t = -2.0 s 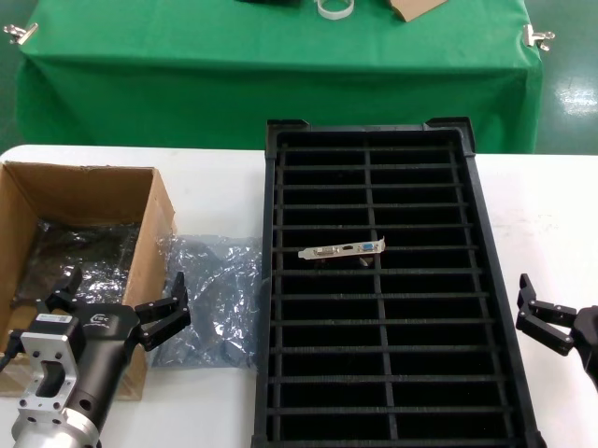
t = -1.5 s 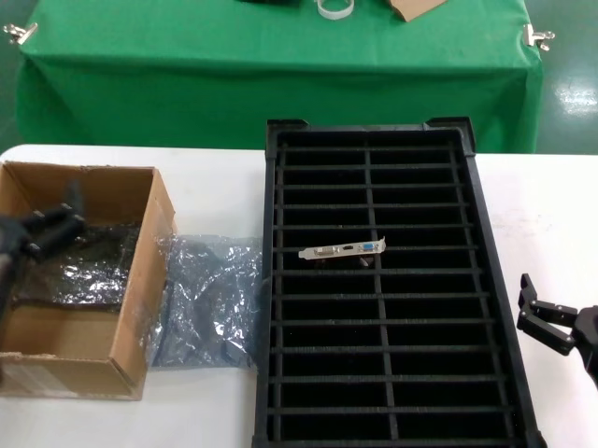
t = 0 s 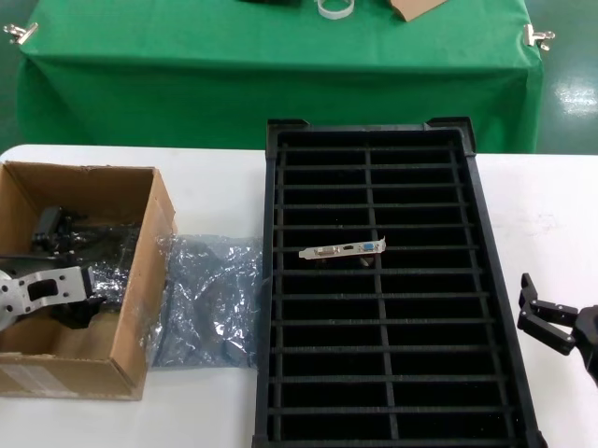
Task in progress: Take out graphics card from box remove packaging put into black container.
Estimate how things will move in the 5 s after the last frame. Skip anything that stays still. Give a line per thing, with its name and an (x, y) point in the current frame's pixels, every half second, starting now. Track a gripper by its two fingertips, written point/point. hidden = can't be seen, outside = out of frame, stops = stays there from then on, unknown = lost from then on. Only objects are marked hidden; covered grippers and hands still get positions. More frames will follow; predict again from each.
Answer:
translucent anti-static bag: (82, 265) (82, 265) (82, 265) (84, 265) (86, 263) (87, 260) (89, 257) (92, 255) (93, 254) (94, 251) (95, 247)
graphics card with metal bracket: (79, 263) (79, 263) (79, 263) (81, 263) (82, 261) (83, 260) (85, 257) (87, 255) (87, 254) (87, 251) (86, 248)
robot's left gripper: (78, 212)/(98, 291) (75, 214)/(85, 293) (65, 193)/(74, 270) (90, 213)/(91, 291) (81, 224)/(75, 302) (70, 210)/(69, 286) (71, 198)/(75, 274) (64, 182)/(75, 257) (67, 198)/(75, 263) (61, 202)/(67, 252) (73, 223)/(76, 242)

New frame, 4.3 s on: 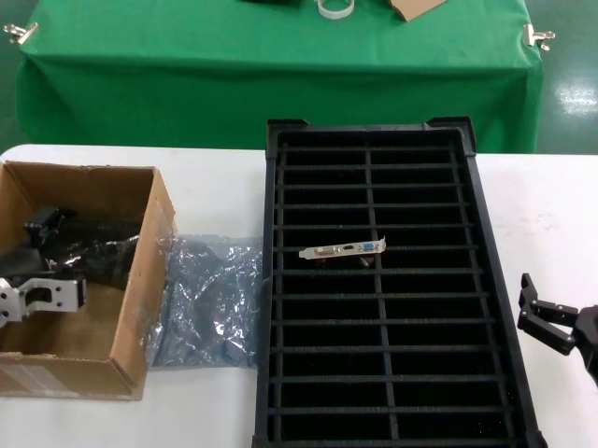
translucent anti-static bag: (93, 253) (95, 249) (96, 245) (97, 241) (89, 212) (79, 164) (98, 123) (147, 137) (192, 172) (194, 166) (185, 140)
graphics card with metal bracket: (87, 253) (87, 249) (86, 245) (86, 242) (75, 214) (61, 166) (79, 124) (131, 136) (179, 168) (180, 162) (170, 137)
robot's left gripper: (63, 204)/(70, 258) (69, 214)/(73, 245) (67, 229)/(69, 238) (68, 216)/(69, 220) (43, 186)/(46, 190) (14, 139)/(17, 144) (13, 81)/(18, 86) (81, 116)/(86, 121) (121, 138)/(125, 143) (119, 128)/(124, 132) (114, 101)/(119, 106)
robot's right gripper: (521, 277)/outside (521, 277)/outside (521, 277)/outside (521, 277)/outside (521, 277)/outside (521, 277)/outside (479, 232)/(583, 206) (364, 161)/(441, 104) (272, 146)/(329, 88) (236, 148)/(277, 102) (242, 140)/(260, 120)

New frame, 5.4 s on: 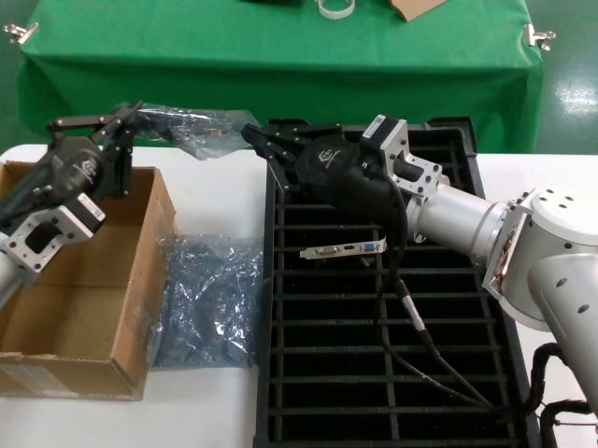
translucent anti-static bag: (194, 131) (219, 133) (215, 128) (215, 135) (215, 142) (215, 149) (219, 151) (220, 152) (217, 152) (179, 115) (131, 69)
graphics card with metal bracket: (179, 127) (205, 130) (211, 130) (213, 137) (215, 145) (217, 152) (218, 154) (216, 156) (217, 158) (245, 153) (280, 147)
robot's left gripper: (127, 94)/(131, 99) (162, 96)/(166, 100) (178, 90)/(181, 95) (184, 93)/(188, 98) (192, 112)/(195, 117) (193, 118)/(196, 123) (192, 115)/(196, 120) (190, 120)/(193, 124) (182, 118)/(185, 123) (174, 115)/(176, 120) (143, 89)/(146, 94)
robot's right gripper: (240, 136)/(246, 129) (234, 137)/(237, 133) (237, 147)/(241, 141) (237, 159)/(250, 141) (236, 159)/(249, 142) (231, 160)/(236, 151) (225, 168)/(236, 152) (226, 168)/(242, 146) (233, 158)/(240, 148) (247, 148)/(253, 139) (286, 127)/(292, 118)

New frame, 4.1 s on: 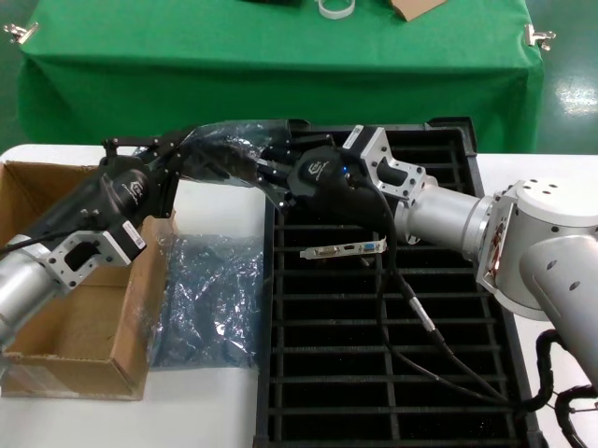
translucent anti-static bag: (217, 152) (169, 106) (122, 60) (73, 29) (15, 59) (24, 83) (29, 88) (32, 93) (26, 101) (20, 109) (13, 112)
graphics card with metal bracket: (217, 159) (252, 152) (288, 145) (320, 147) (341, 182) (344, 186) (346, 189) (346, 191) (343, 192) (341, 193) (324, 207)
robot's left gripper: (181, 118)/(184, 123) (172, 115)/(175, 120) (125, 73)/(128, 78) outside outside outside outside outside outside outside outside
robot's right gripper: (234, 157)/(241, 148) (252, 144)/(258, 135) (293, 122)/(300, 112) (343, 137)/(349, 127) (347, 161)/(351, 151) (351, 164)/(354, 155) (350, 173)/(352, 163) (348, 173)/(347, 162) (342, 181)/(341, 171) (339, 177)/(339, 166) (335, 167)/(334, 153)

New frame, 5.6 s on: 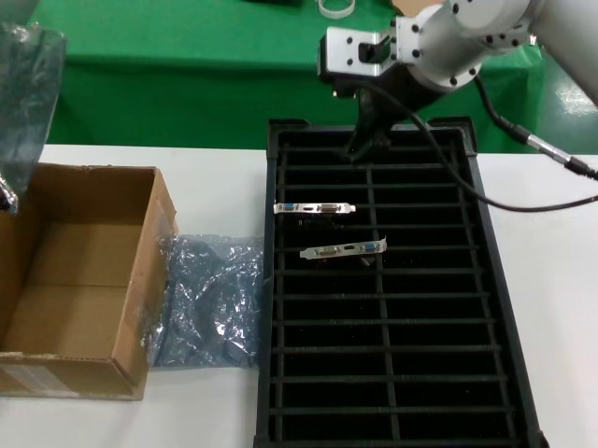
translucent anti-static bag: (7, 112) (95, 67) (188, 137) (218, 218) (215, 265) (198, 273) (201, 277) (205, 290) (207, 298) stops
robot's left gripper: outside (42, 37)/(46, 36) (158, 137)/(162, 135) (183, 227)/(187, 226) (179, 268)/(183, 267) (144, 252)/(155, 249) (141, 228)/(170, 220) (116, 80)/(181, 63) (95, 80)/(182, 63) (92, 115)/(185, 107) (88, 155)/(183, 152)
robot's right gripper: (339, 145)/(338, 102) (363, 86)/(374, 12) (402, 88)/outside (444, 90)/(484, 1) (462, 90)/(506, 3) (465, 94)/(507, 7) (464, 102)/(506, 16) (466, 103)/(510, 18) (443, 119)/(492, 40) (415, 156)/(474, 90) (415, 190)/(486, 139)

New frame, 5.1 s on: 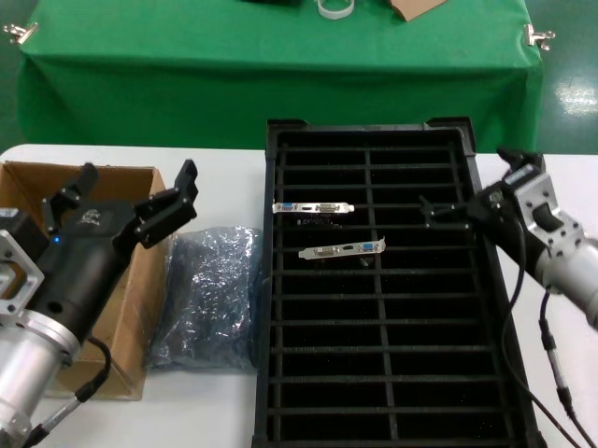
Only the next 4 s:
robot's left gripper: (86, 163)/(183, 161) (80, 208)/(178, 210) (73, 258)/(173, 262) (72, 267)/(172, 272) stops
robot's right gripper: (418, 197)/(492, 149) (450, 234)/(536, 203) (504, 273)/outside (516, 280)/outside stops

